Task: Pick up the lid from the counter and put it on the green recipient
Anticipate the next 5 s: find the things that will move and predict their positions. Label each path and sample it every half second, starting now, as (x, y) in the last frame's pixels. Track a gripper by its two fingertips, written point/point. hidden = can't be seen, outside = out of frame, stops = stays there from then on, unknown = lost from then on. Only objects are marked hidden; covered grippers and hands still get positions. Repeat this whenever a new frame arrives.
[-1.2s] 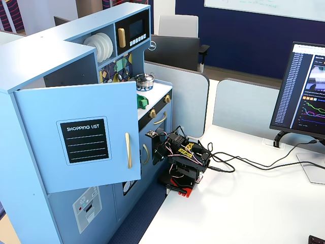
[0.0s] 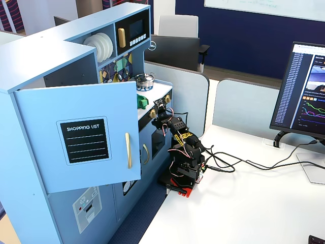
green lid: (138, 101) (138, 101) (138, 100) (138, 99) (136, 94) (128, 88) (114, 85) (107, 88) hidden hidden hidden
black robot gripper: (151, 124)/(153, 121) (146, 117)/(149, 114) (140, 111)/(144, 107) (135, 105)/(140, 101) (134, 99)/(138, 95) (127, 91)/(131, 88) (117, 89)/(120, 86) (113, 92)/(116, 89) (112, 97)/(115, 94) (111, 100)/(116, 96) (113, 102)/(118, 97)

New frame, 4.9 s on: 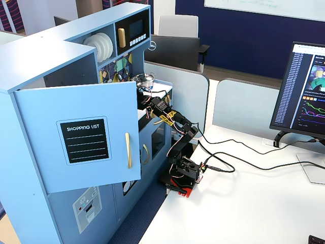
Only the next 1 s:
black robot gripper: (111, 102)/(116, 97) (118, 102)/(122, 97) (142, 138)/(148, 133)

